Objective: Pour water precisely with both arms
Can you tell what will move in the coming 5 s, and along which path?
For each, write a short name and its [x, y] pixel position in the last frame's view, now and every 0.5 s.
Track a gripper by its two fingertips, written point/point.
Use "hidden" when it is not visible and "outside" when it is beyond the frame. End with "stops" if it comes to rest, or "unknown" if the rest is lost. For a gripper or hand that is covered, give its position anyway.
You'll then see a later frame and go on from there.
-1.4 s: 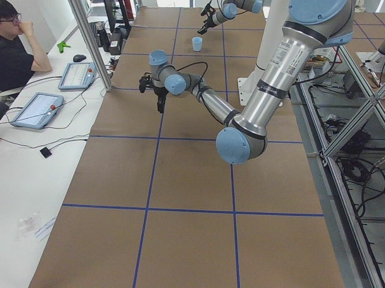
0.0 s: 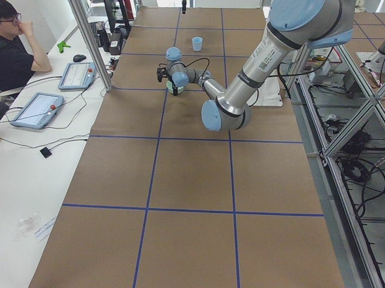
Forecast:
pale green bowl: [175, 88] [175, 88] [169, 87] [163, 86] [164, 97] [171, 122] [179, 146] [183, 160] stops
robot's left gripper: [175, 95]/[175, 84] [178, 96]/[177, 88] [177, 90]/[177, 90] [171, 87]/[171, 86] [161, 107]/[161, 106] [166, 134]/[166, 134] [176, 159]/[176, 158] [182, 169]/[182, 169] [183, 177]/[187, 165] [177, 167]/[182, 152] [169, 157]/[176, 141]
robot's right gripper: [185, 14]/[185, 5] [184, 11]/[184, 3] [182, 7]/outside [181, 3]/outside [186, 2]/outside [188, 5]/outside stops

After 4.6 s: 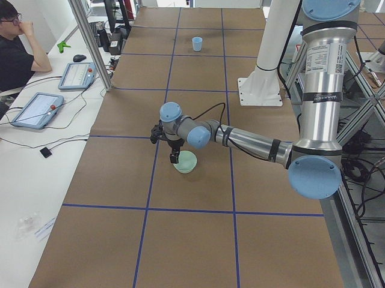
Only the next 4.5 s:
robot's left gripper: [176, 162]/[181, 147] [165, 159]/[172, 144] [165, 187]/[172, 168] [176, 204]/[180, 183] [175, 204]/[180, 183] [175, 205]/[179, 183] [175, 207]/[179, 186] stops

